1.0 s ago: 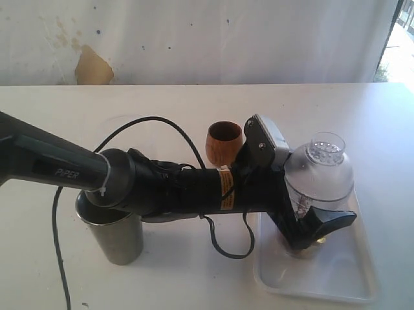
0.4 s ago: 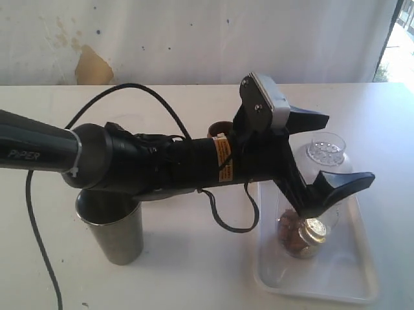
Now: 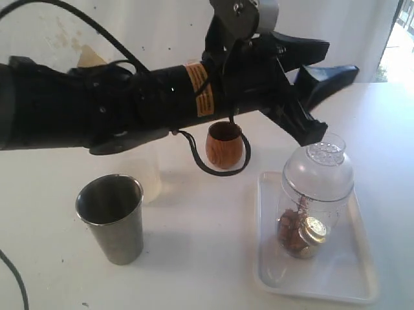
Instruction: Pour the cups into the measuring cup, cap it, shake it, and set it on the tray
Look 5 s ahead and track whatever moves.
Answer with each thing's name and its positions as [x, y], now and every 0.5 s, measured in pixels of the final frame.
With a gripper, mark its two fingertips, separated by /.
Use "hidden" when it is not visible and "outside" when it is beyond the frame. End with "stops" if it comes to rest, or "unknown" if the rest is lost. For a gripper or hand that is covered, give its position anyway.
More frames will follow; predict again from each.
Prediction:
robot's left gripper: [348, 43]/[383, 73] outside outside outside outside outside outside outside outside outside outside

